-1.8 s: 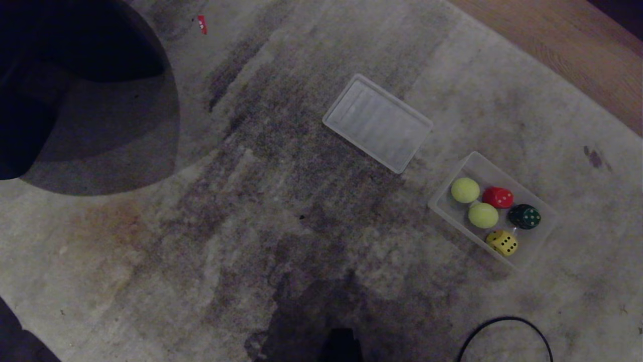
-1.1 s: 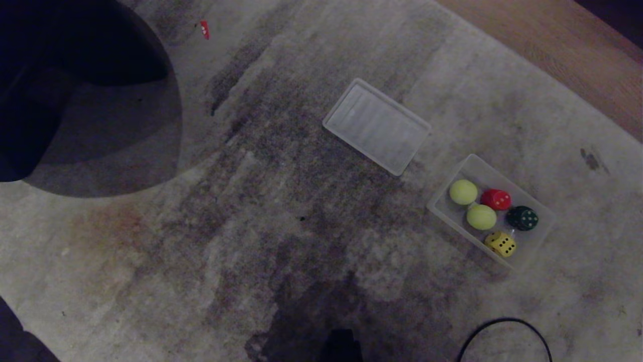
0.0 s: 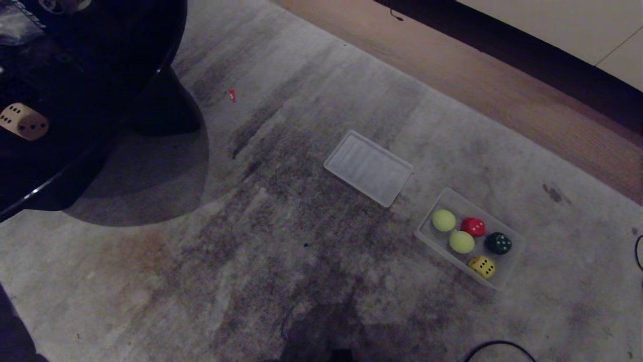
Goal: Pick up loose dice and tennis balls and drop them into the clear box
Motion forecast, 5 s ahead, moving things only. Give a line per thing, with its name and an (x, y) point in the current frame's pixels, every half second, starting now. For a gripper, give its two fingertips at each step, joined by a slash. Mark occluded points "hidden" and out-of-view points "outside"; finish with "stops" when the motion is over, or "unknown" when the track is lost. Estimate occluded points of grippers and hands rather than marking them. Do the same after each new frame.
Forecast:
wooden die with black dots: (24, 122) (61, 137) (91, 152) (115, 166) (134, 180) (149, 193) (186, 189) (229, 179) (272, 170) (338, 170) (405, 171)
yellow-green tennis ball: (443, 220) (437, 233) (433, 246) (430, 260) (426, 274) (425, 289) (451, 307) (482, 327) (514, 346) hidden hidden
yellow-green tennis ball: (461, 241) (456, 254) (451, 266) (448, 280) (444, 293) (443, 308) hidden hidden hidden hidden hidden

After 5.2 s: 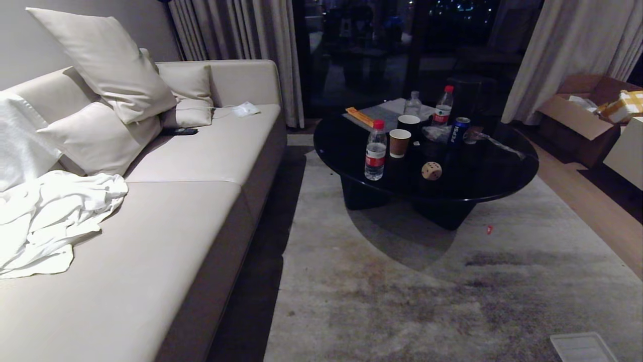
wooden die with black dots: (431, 171) (438, 180) (451, 199) (457, 211) (463, 223) (428, 217) (427, 224) (441, 252) (458, 286) (462, 293) (462, 294)

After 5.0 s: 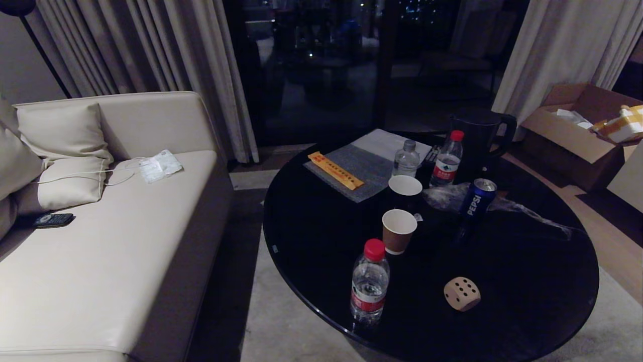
wooden die with black dots: (462, 294) (462, 294) (462, 294) (462, 294) (462, 294) (474, 290) (547, 319) (607, 344) hidden hidden hidden
robot's right gripper: outside (520, 247)/(521, 247) (461, 281)/(487, 278) (447, 298)/(482, 290) (443, 302)/(476, 294) (460, 295)/(481, 289) (504, 304)/(531, 299) outside outside outside outside

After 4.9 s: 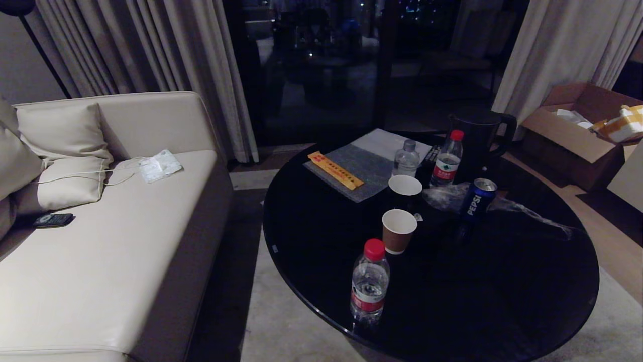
yellow-green tennis ball: hidden hidden hidden hidden hidden hidden hidden hidden (555, 351) (491, 308) (435, 282)
yellow-green tennis ball: hidden hidden hidden hidden hidden hidden hidden hidden hidden (509, 331) (451, 300)

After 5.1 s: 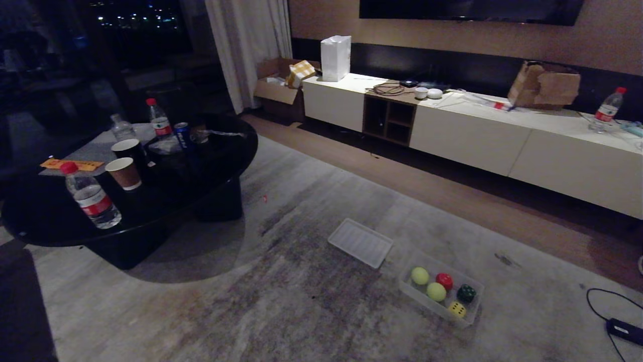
yellow-green tennis ball: (420, 276) (393, 268) (392, 273) (394, 279) (396, 283) (398, 267) (400, 253) (402, 239) (405, 226) (410, 212) (415, 199)
yellow-green tennis ball: (436, 292) (409, 281) (409, 287) (412, 294) (414, 298) (415, 284) (418, 270) (420, 257) (424, 244) (429, 232) (435, 220)

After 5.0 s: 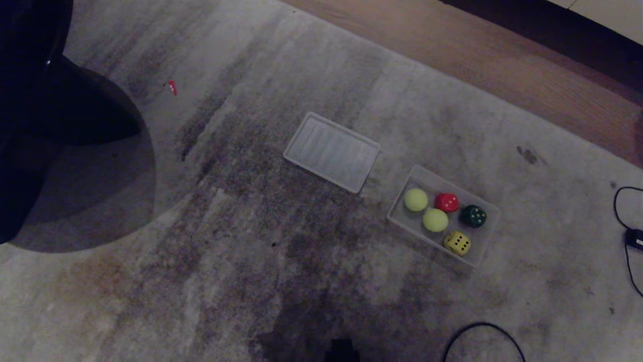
wooden die with black dots: hidden hidden hidden hidden (490, 203) (453, 190) (436, 190) (424, 198) (421, 210) stops
yellow-green tennis ball: (415, 199) (419, 193) (419, 193) (419, 193) (419, 193) (419, 193) (419, 193) (423, 193) (433, 191) stops
yellow-green tennis ball: (435, 220) (439, 214) (439, 213) (439, 213) (439, 213) (439, 213) (439, 213) (441, 214) (446, 215) stops
robot's right gripper: outside outside outside (565, 255)/(594, 264) (476, 198)/(494, 208) (447, 181)/(460, 191) (427, 188)/(438, 198) (414, 188)/(428, 202) (416, 191)/(435, 210) (467, 201)/(480, 215) (561, 315)/(562, 315)

